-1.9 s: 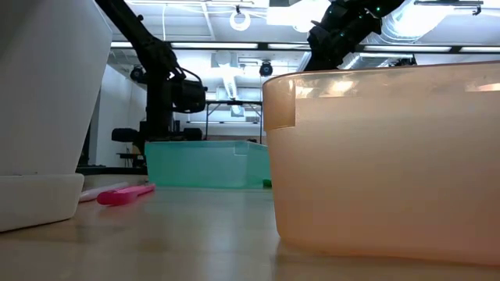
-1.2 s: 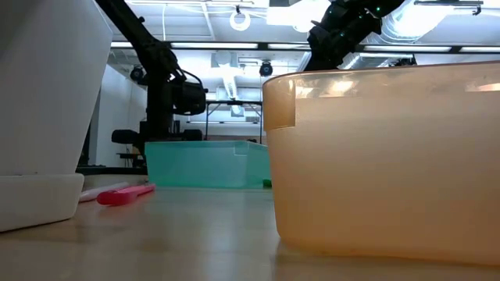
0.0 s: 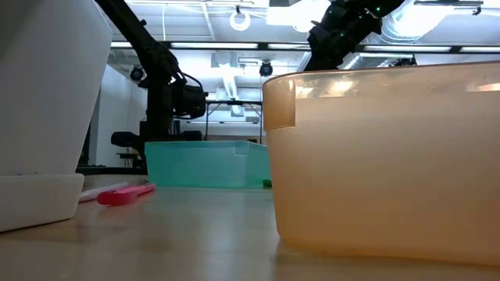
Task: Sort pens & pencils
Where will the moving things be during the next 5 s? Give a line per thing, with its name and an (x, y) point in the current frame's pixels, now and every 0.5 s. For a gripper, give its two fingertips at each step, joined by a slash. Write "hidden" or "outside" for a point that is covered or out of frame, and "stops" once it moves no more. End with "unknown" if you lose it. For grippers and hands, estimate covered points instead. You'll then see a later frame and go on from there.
wooden pencil: hidden hidden hidden hidden hidden (183, 135) (195, 119) (208, 119) (212, 130) hidden hidden
robot's left gripper: (151, 176)/(165, 176) (156, 175)/(160, 176) (162, 172)/(164, 172) (162, 167)/(163, 167) (168, 148)/(170, 147) (183, 135)/(185, 135) (198, 113)/(200, 112) (206, 113)/(208, 112) (214, 133)/(216, 132) (212, 134)/(217, 132) (229, 109)/(239, 104)

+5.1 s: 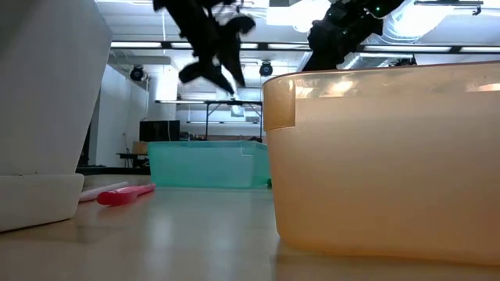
robot's left gripper: (233, 95)/(242, 89) (217, 23)/(222, 16) outside outside (141, 12)/(141, 0) (141, 13)/(141, 1) (140, 17)/(140, 6) (136, 23)/(136, 12) (134, 26)/(134, 15) stops
robot's right gripper: (302, 73)/(303, 77) (290, 65)/(292, 71) (279, 52)/(282, 59) (299, 39)/(304, 46) (292, 99)/(299, 104) (284, 130)/(291, 133) (272, 135)/(280, 139) (275, 144)/(287, 150) (281, 162)/(293, 167) (286, 170)/(298, 173) (287, 170)/(298, 173)

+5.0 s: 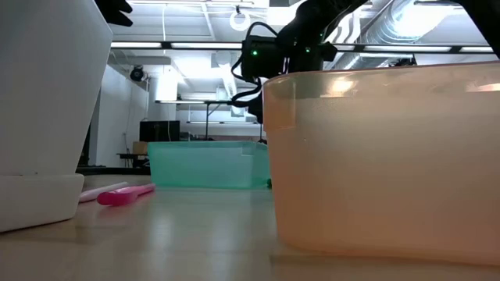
robot's right gripper: (287, 170)/(298, 173) (288, 180)/(300, 183) (291, 181)/(301, 183) (306, 182)/(314, 182) (305, 181)/(312, 182) (306, 181)/(313, 182) (302, 183)/(309, 184) (306, 184)/(312, 184) (309, 184)/(312, 184) (312, 162)/(314, 162) (318, 107)/(320, 109)

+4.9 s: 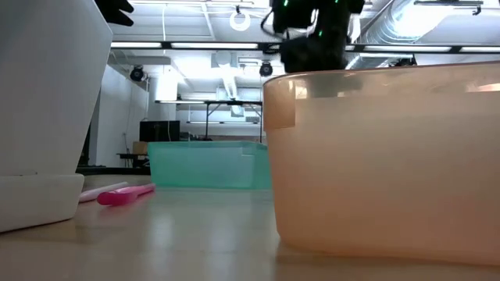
robot's left gripper: (135, 25)/(135, 15) (134, 24)/(134, 13) (134, 24)/(134, 12) (125, 32)/(124, 21) (118, 39)/(118, 28) (117, 37)/(116, 26) (112, 29)/(106, 16) (111, 27)/(104, 14) (111, 27)/(104, 14) (109, 25)/(102, 11) (110, 28)/(106, 14)
robot's right gripper: (316, 115)/(318, 116) (354, 71)/(356, 73) (396, 66)/(397, 71) (426, 83)/(427, 90) outside outside (493, 41)/outside outside outside outside (469, 2)/(452, 14)

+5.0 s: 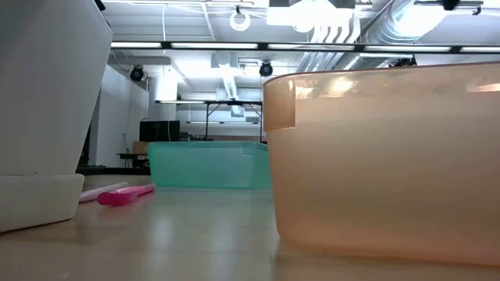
robot's left gripper: (110, 28)/(106, 14) (113, 31)/(110, 17) (115, 34)/(114, 21) (118, 39)/(120, 27) (119, 41)/(122, 29) (118, 41)/(121, 30) (112, 45)/(115, 33) (108, 47)/(111, 36) stops
robot's right gripper: (469, 2)/(452, 14) (366, 26)/(365, 32) (404, 69)/(396, 72) (493, 77)/(478, 86) outside outside outside outside outside outside outside

